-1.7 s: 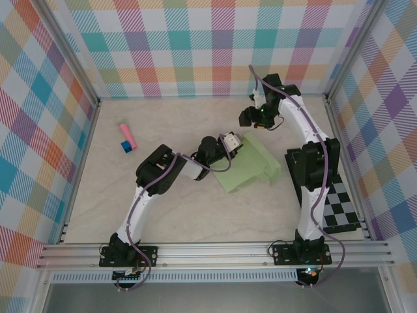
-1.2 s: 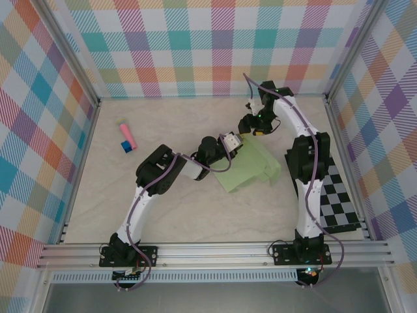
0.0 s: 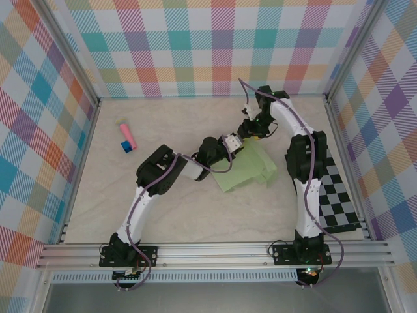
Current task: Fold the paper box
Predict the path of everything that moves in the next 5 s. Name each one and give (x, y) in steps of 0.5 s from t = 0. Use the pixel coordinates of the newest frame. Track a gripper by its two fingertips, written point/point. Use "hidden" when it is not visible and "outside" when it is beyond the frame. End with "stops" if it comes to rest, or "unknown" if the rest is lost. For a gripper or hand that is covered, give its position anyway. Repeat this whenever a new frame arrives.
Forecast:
light green paper box: (246, 164) (242, 159) (239, 154) (238, 147) (238, 147) (235, 150) (231, 154) (226, 158) (221, 154) (216, 148) (212, 149)
robot's left gripper: (242, 139)/(245, 142) (237, 143)/(244, 153) (223, 114)/(233, 125) (203, 108)/(219, 118) (213, 98)/(232, 104) (205, 97)/(223, 101) (220, 106)/(234, 120) (218, 99)/(231, 119) (186, 85)/(207, 96) (152, 115)/(170, 103) (166, 140)/(180, 128)
robot's right gripper: (240, 140)/(248, 140) (240, 139)/(248, 140) (241, 127)/(247, 131) (229, 126)/(234, 131) (225, 129)/(231, 132) (223, 127)/(229, 130) (226, 128)/(232, 128) (223, 127)/(229, 126) (226, 126)/(233, 126) (226, 121)/(233, 124) (227, 132)/(233, 135)

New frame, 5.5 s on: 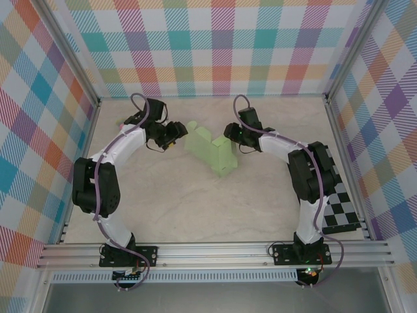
robot's left gripper: (176, 143)/(186, 135) (182, 140)/(196, 130) (177, 140)/(193, 128) (180, 145)/(189, 139) (188, 141)/(188, 141) (190, 141)/(190, 141) (197, 131)/(197, 131) (200, 132)/(200, 132) stops
robot's right gripper: (227, 132)/(234, 135) (224, 134)/(231, 137) (223, 134)/(230, 137) (223, 134)/(230, 137) (222, 134)/(231, 138) (224, 130)/(243, 137) (238, 121)/(248, 130) (232, 133)/(240, 142) (230, 138)/(236, 146) (227, 139)/(231, 145) (225, 141)/(228, 145)

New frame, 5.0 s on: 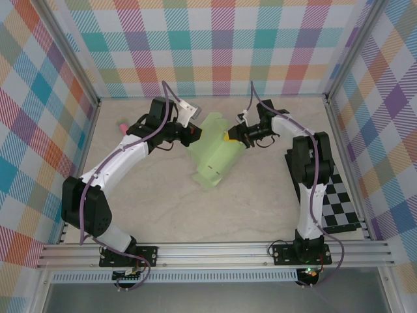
light green paper box: (215, 151) (216, 151) (215, 155) (212, 148) (210, 144) (208, 142) (207, 141) (207, 141) (207, 149) (208, 153) (207, 153)
robot's left gripper: (203, 132)/(203, 132) (203, 132)/(203, 132) (203, 132)/(209, 134) (162, 115)/(182, 114) (151, 157)/(171, 148) (153, 142)/(171, 132) (146, 143)/(161, 131) (149, 146)/(163, 134) (156, 155)/(169, 144) (168, 161)/(182, 151) (156, 162)/(169, 152)
robot's right gripper: (225, 141)/(228, 145) (226, 141)/(230, 145) (225, 145)/(230, 148) (227, 148)/(232, 153) (240, 151)/(250, 158) (226, 149)/(239, 144) (190, 160)/(195, 147) (198, 163)/(201, 152) (207, 170)/(207, 166) (214, 176)/(215, 165) (199, 183)/(201, 171)

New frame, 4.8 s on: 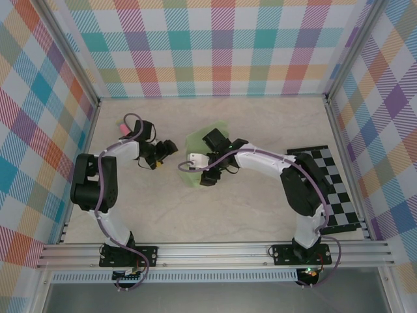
light green paper box: (207, 153) (207, 152) (211, 153) (217, 155) (217, 155) (217, 155) (218, 156) (219, 153) (219, 150) stops
robot's left gripper: (163, 162)/(175, 152) (155, 164)/(168, 154) (156, 165)/(170, 155) (165, 149)/(179, 143) (169, 150)/(185, 151) (191, 147)/(205, 156) (201, 144)/(208, 148) (202, 144)/(204, 145) (200, 145)/(200, 145) stops
robot's right gripper: (201, 181)/(202, 168) (199, 184)/(201, 175) (205, 186)/(207, 180) (220, 178)/(224, 166) (220, 180)/(234, 171) (227, 173)/(240, 167) (222, 184)/(234, 172) (206, 193)/(213, 178) (209, 198)/(213, 180) (212, 193)/(214, 178) (212, 182)/(212, 181)

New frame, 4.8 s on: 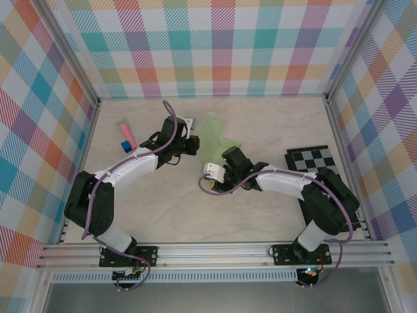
robot's right gripper: (212, 186)/(213, 180) (213, 181)/(213, 181) (217, 177)/(217, 177) (216, 180)/(218, 171) (226, 168)/(227, 154) (219, 174)/(219, 162) (220, 173)/(221, 163) (221, 173)/(225, 164) (226, 166)/(233, 156) (224, 164)/(234, 154) (211, 177)/(219, 160)

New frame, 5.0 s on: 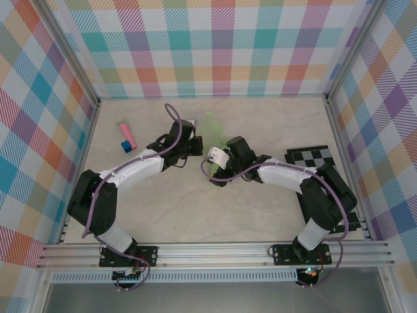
robot's right gripper: (211, 177)/(219, 160) (208, 172)/(218, 157) (206, 177)/(216, 161) (211, 169)/(219, 159) (215, 169)/(223, 159) (219, 165)/(229, 155) (218, 162)/(229, 152) (213, 162)/(224, 149) (218, 174)/(223, 155) (221, 184)/(222, 167) (221, 175)/(222, 172)

